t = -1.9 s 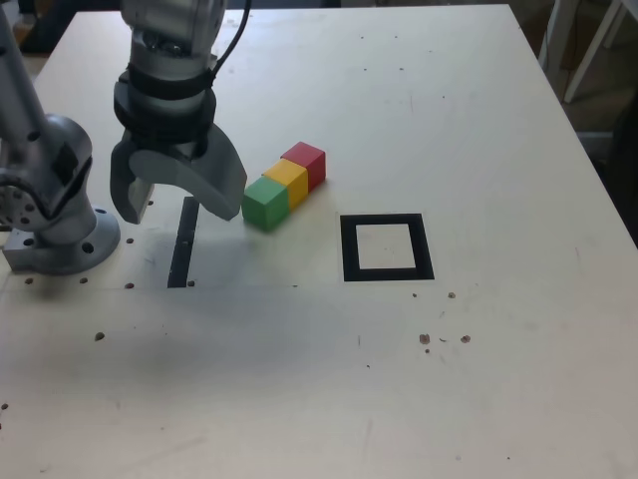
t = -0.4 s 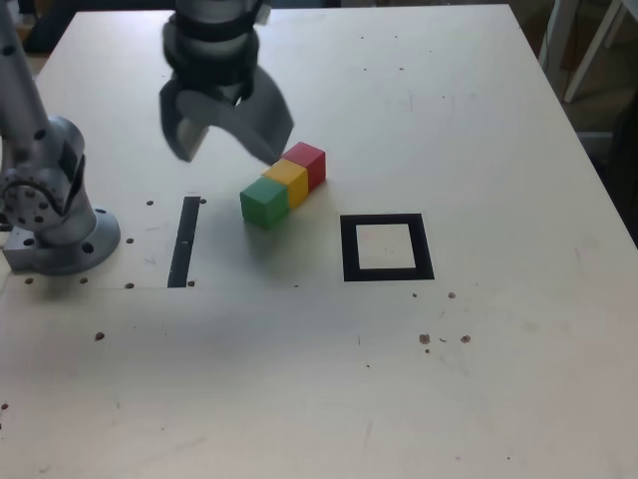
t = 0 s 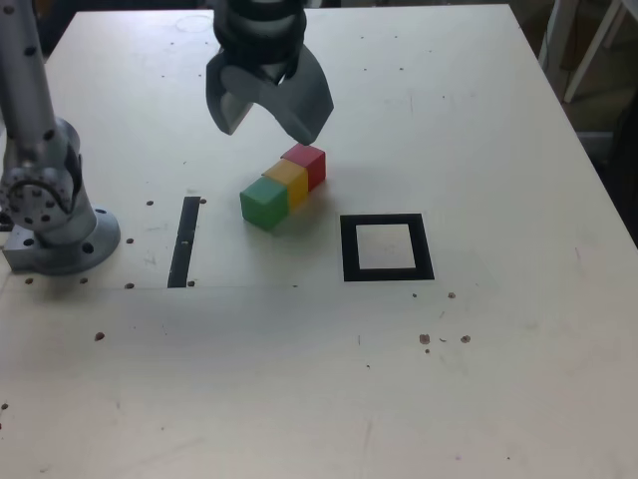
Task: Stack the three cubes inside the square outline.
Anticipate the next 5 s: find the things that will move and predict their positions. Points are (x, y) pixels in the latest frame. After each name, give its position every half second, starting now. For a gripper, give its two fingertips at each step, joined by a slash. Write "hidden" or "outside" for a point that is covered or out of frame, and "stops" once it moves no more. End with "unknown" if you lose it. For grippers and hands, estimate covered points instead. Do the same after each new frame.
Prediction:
red cube: (303, 167) (303, 167) (303, 167) (300, 166) (300, 163) (331, 157) (359, 170) (369, 200) (377, 219) (381, 224) (384, 226)
gripper: (314, 158)/(243, 124) (336, 160)/(274, 130) (334, 171)/(284, 146) (327, 166)/(297, 153) (322, 164)/(296, 151) (359, 145)/(329, 136) (382, 157)/(349, 151) (384, 195)/(352, 189) (390, 210)/(359, 205) (431, 220)/(355, 205) (422, 203)/(344, 187)

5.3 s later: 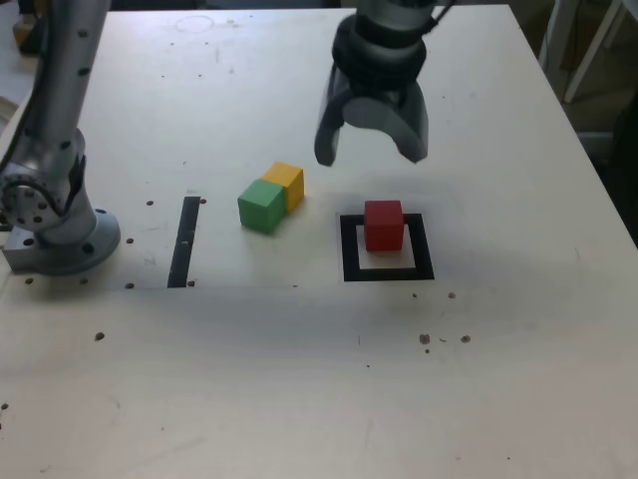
yellow cube: (282, 188) (282, 188) (282, 188) (282, 188) (281, 187) (288, 172) (323, 150) (369, 152) (382, 176) (381, 185) (380, 192)
gripper: (413, 170)/(333, 150) (336, 174)/(267, 130) (329, 188)/(265, 148) (312, 202)/(265, 173) (293, 188)/(272, 175) (297, 185)/(277, 173) (340, 138)/(317, 126) (386, 152)/(359, 144) (394, 173)/(368, 165) (389, 185)/(364, 176) (390, 192)/(365, 183)

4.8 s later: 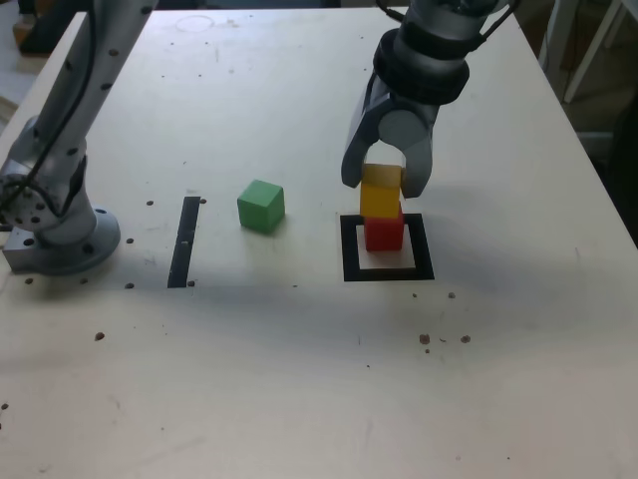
green cube: (261, 207) (261, 207) (261, 207) (261, 207) (261, 207) (261, 207) (261, 206) (261, 205) (263, 179) (306, 143) (352, 134)
gripper: (389, 190)/(365, 182) (436, 203)/(361, 176) (440, 204)/(361, 175) (394, 141)/(310, 113) (295, 170)/(215, 132) (286, 209)/(215, 174) (283, 220)/(230, 192) (265, 214)/(246, 204) (260, 199)/(241, 189) (313, 148)/(293, 137) (371, 145)/(350, 134)

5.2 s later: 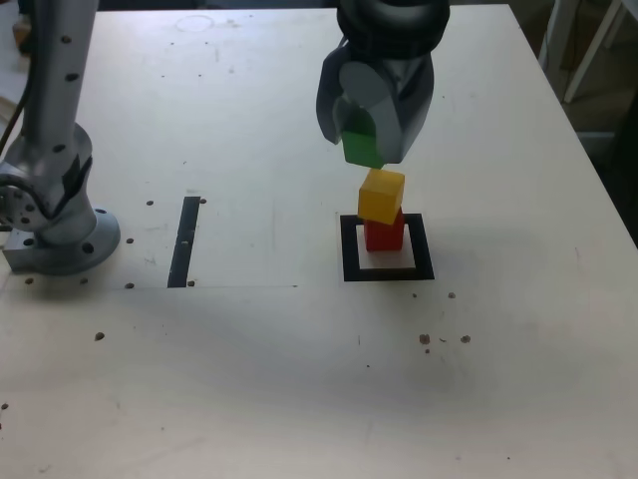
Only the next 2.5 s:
green cube: (366, 139) (375, 147) (381, 155) (383, 164) stops
gripper: (378, 149)/(357, 138) (387, 157)/(366, 145) (392, 166)/(371, 154) (446, 198)/(368, 153) (440, 189)/(359, 143) (360, 144)/(269, 112)

